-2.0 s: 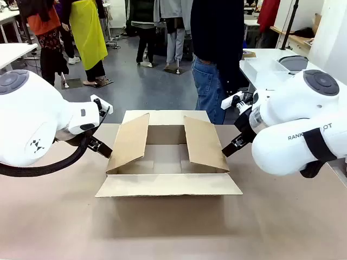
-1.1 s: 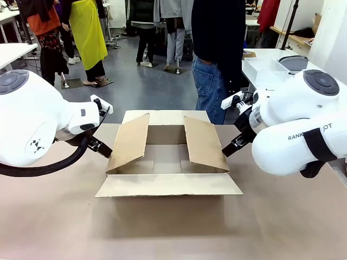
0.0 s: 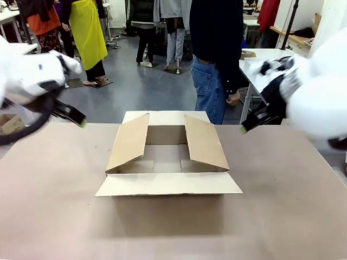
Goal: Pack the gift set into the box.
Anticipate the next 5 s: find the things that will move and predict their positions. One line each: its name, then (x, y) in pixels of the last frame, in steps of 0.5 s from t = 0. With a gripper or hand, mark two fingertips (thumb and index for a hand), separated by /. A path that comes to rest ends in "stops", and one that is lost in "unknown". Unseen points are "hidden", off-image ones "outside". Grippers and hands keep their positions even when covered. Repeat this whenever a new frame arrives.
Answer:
hand on the left: (239, 101)/(233, 105) (240, 98)/(234, 103) (259, 89)/(257, 93) (285, 81)/(289, 86) (284, 86)/(292, 91) outside outside outside outside outside outside
robot's left gripper: (84, 126)/(61, 116) (31, 112)/(24, 117) outside outside (28, 102)/(26, 118) (112, 129)/(93, 133) (115, 120)/(97, 125) (158, 134)/(130, 135) (159, 139)/(131, 138) (154, 138)/(127, 134) (149, 140)/(123, 135)
robot's right gripper: (263, 121)/(242, 131) (323, 115)/(314, 96) outside outside (303, 123)/(289, 104) (224, 144)/(199, 144) (222, 143)/(198, 144) (223, 143)/(199, 144) (223, 137)/(198, 133) (222, 140)/(197, 136) (223, 139)/(197, 136)

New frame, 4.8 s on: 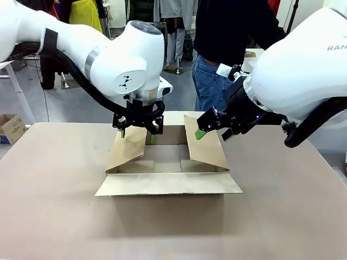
robot's left gripper: (151, 141)/(125, 136) (142, 135)/(115, 130) (123, 117)/(93, 114) (100, 118)/(71, 123) (90, 134)/(66, 146) stops
robot's right gripper: (223, 139)/(197, 136) (223, 139)/(197, 136) (223, 139)/(198, 136) (223, 139)/(198, 136) (223, 139)/(198, 136) (223, 139)/(198, 136) (227, 143)/(200, 143) (232, 136)/(201, 142) (211, 132)/(182, 135) (206, 136)/(180, 139) (216, 130)/(190, 134)

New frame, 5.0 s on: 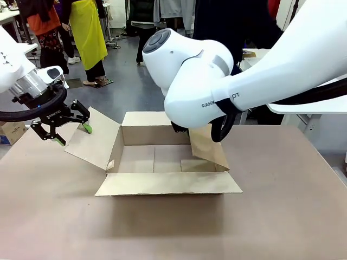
white plastic basket: (266, 69) hidden hidden (266, 69) hidden (258, 58) (239, 67) (225, 77) (209, 77) (176, 87) (166, 129)
grey zippered pouch: hidden hidden hidden hidden hidden hidden (237, 62) (226, 71) (212, 71) (182, 79) (173, 123)
white digital clock: hidden hidden hidden hidden hidden hidden (220, 69) (207, 77) (187, 74) (153, 81) (140, 125)
hand on the left: outside outside outside outside (256, 48)/(257, 56) (250, 52)/(250, 63) (218, 59)/(222, 72) (197, 68)/(199, 82) (178, 66)/(174, 77) (143, 69)/(137, 77) (128, 111)/(120, 121)
hand on the right: outside outside outside outside outside (246, 45)/(255, 49) (239, 52)/(251, 55) (244, 64)/(250, 69) (237, 67)/(243, 72) (216, 75)/(221, 84) (205, 114)/(213, 122)
robot's right gripper: (216, 130)/(190, 134) (243, 121)/(214, 123) (264, 131)/(235, 127) stops

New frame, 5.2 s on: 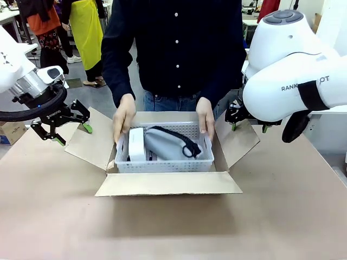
brown cardboard box: (168, 155) (168, 155) (168, 155) (168, 155) (168, 155) (168, 155) (168, 155) (168, 157) (168, 159) (169, 162) (172, 169)
grey zippered pouch: (172, 144) (173, 152) (173, 153) (173, 153) (173, 153) (173, 153) (173, 153) (173, 153) hidden hidden hidden
white digital clock: (137, 145) (138, 153) (138, 154) (138, 154) (138, 154) (138, 154) hidden hidden hidden hidden hidden
white marker with black cap: (151, 153) (151, 162) (151, 164) (151, 164) (151, 164) (151, 164) (151, 164) (151, 164) hidden hidden hidden
hand on the left: (125, 131)/(116, 142) (141, 123)/(121, 136) outside outside outside (105, 106)/(95, 116) (131, 135)/(126, 138) (126, 140)/(124, 145) (127, 148)/(119, 163) (131, 148)/(115, 170) (145, 127)/(121, 137)
hand on the right: (203, 132)/(211, 140) (194, 113)/(208, 135) (205, 117)/(213, 129) (217, 118)/(221, 123) (226, 113)/(232, 119) (238, 106)/(245, 119) (202, 130)/(207, 135) (211, 131)/(216, 137) (193, 129)/(201, 133) (182, 132)/(193, 135) (197, 149)/(208, 155)
robot's left gripper: (90, 132)/(65, 144) (90, 132)/(65, 144) (86, 126)/(63, 140) outside outside stops
robot's right gripper: (263, 131)/(234, 128) (263, 131)/(234, 128) (258, 124)/(231, 117) (313, 120)/(310, 91) (315, 129)/(315, 98) (318, 126)/(317, 95) stops

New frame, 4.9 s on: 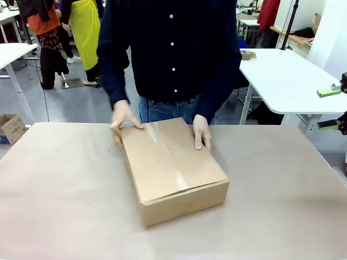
brown cardboard box: (173, 170) (164, 168) stops
hand on the left: (143, 128)/(119, 139) (151, 122)/(129, 129) (151, 122)/(129, 132) (151, 122)/(129, 135) stops
hand on the right: (198, 148)/(208, 153) (194, 149)/(206, 164) (191, 138)/(204, 153) (187, 127)/(202, 141) stops
robot's left gripper: outside outside outside (59, 129)/(65, 142) (79, 143)/(84, 150) (112, 130)/(120, 124) (120, 147)/(131, 131) (130, 143)/(134, 126) (142, 159)/(143, 139) (148, 161)/(149, 141) (149, 161)/(150, 141)
robot's right gripper: (318, 126)/(318, 95) (318, 126)/(318, 95) (318, 126)/(318, 95) (244, 120)/(239, 106) (209, 138)/(205, 134) (197, 124)/(195, 129) (197, 121)/(195, 131) (177, 130)/(178, 146) (170, 139)/(173, 156) (178, 144)/(180, 159) (180, 144)/(181, 159)

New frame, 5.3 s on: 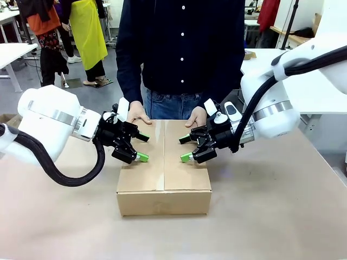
roll of brown tape: (245, 55) (245, 55) (245, 55) (245, 55) (245, 55) (255, 51) (222, 59) (188, 66) (179, 74) hidden hidden
hand on the left: (151, 123)/(127, 135) (151, 123)/(127, 135) (150, 110)/(145, 118) (173, 110)/(166, 114) (195, 110)/(187, 111) (208, 94)/(200, 99) (191, 83)/(186, 89) (174, 72)/(171, 78) (159, 32)/(157, 43) (164, 100)/(159, 112) (173, 197)/(165, 207)
hand on the right: (187, 126)/(201, 139) (187, 126)/(201, 139) (193, 108)/(193, 119) (215, 84)/(218, 89) (238, 61)/(243, 59) (249, 46)/(257, 45) (219, 51)/(221, 49) (190, 57)/(185, 54) (180, 59)/(181, 67) (179, 73)/(180, 85) (179, 90)/(178, 104)

